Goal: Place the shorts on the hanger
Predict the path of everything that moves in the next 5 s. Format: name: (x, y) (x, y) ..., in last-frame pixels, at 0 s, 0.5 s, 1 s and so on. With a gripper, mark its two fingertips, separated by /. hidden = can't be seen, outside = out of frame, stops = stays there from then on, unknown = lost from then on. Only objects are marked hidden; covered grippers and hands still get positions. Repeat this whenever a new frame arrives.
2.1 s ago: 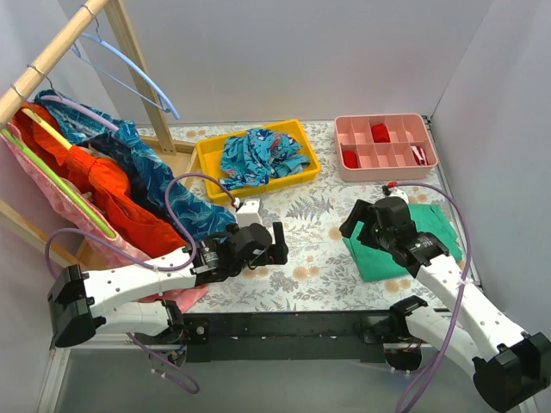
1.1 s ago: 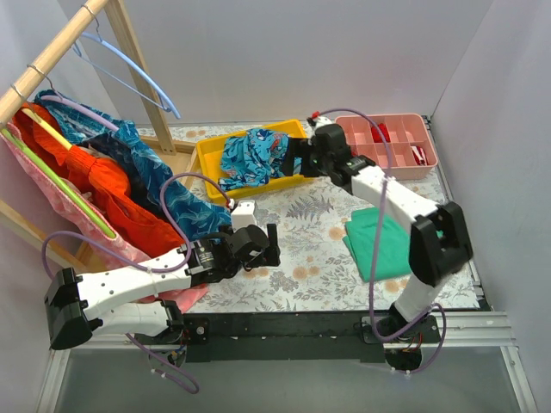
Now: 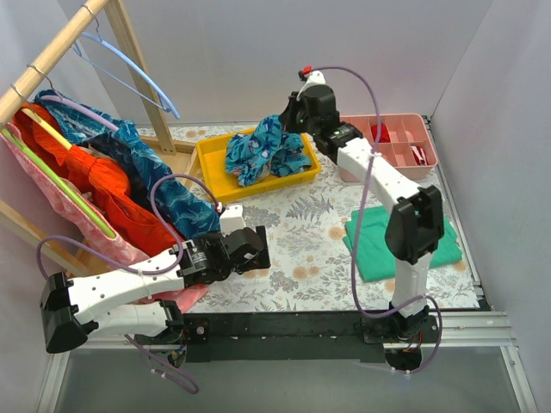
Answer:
blue shark-print shorts: (267, 152) (304, 153) (302, 188) (298, 220) (296, 222) (296, 220) (304, 222) (319, 233) (326, 241) (325, 246) (324, 246)
robot's left gripper: (234, 256)/(267, 254) (242, 239)/(275, 238) (256, 230)/(283, 232) (272, 243)/(285, 244) (282, 245)/(299, 247) (278, 245)/(286, 246) (288, 226)/(291, 226) (288, 169)/(290, 169) (260, 267)/(277, 266) (274, 271)/(292, 277) (312, 148)/(345, 154)
robot's right gripper: (282, 117)/(282, 117) (307, 90)/(307, 90) (317, 116)/(317, 116) (329, 215)/(349, 214) (335, 231)/(354, 231) (352, 228)/(352, 228) (369, 190)/(369, 190) (399, 96)/(399, 96) (371, 255)/(371, 255) (362, 246)/(375, 250) (348, 227)/(364, 229)

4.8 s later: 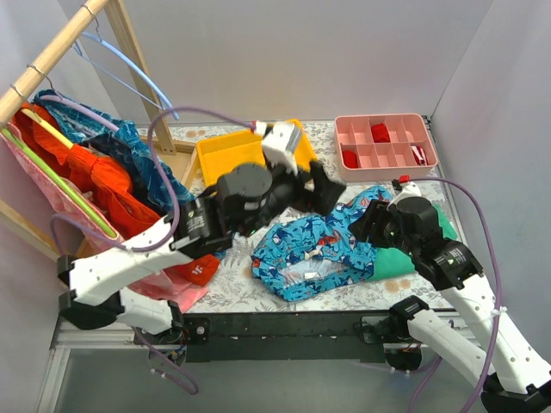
light blue hanger: (126, 69) (126, 69) (126, 69) (126, 69) (126, 69) (128, 69) (130, 65) (135, 59) (152, 61) (185, 79) (250, 116)
robot's left gripper: (314, 175)/(344, 184) (199, 64)/(231, 50) (146, 56)/(176, 36) (134, 76)/(161, 52) (130, 80)/(151, 56) (146, 73)/(155, 62) (151, 64)/(153, 62) (160, 65)/(162, 63) (194, 75)/(196, 73) (234, 109)/(237, 108) (294, 167)/(297, 167)
robot's right gripper: (349, 226)/(365, 228) (339, 235)/(355, 237) (335, 239)/(350, 241) (334, 243)/(349, 244) (333, 244)/(348, 244) (333, 244)/(348, 244) (333, 244)/(348, 245) (332, 244)/(347, 245) (332, 243)/(347, 244) (333, 239)/(348, 240) (337, 225)/(353, 223)

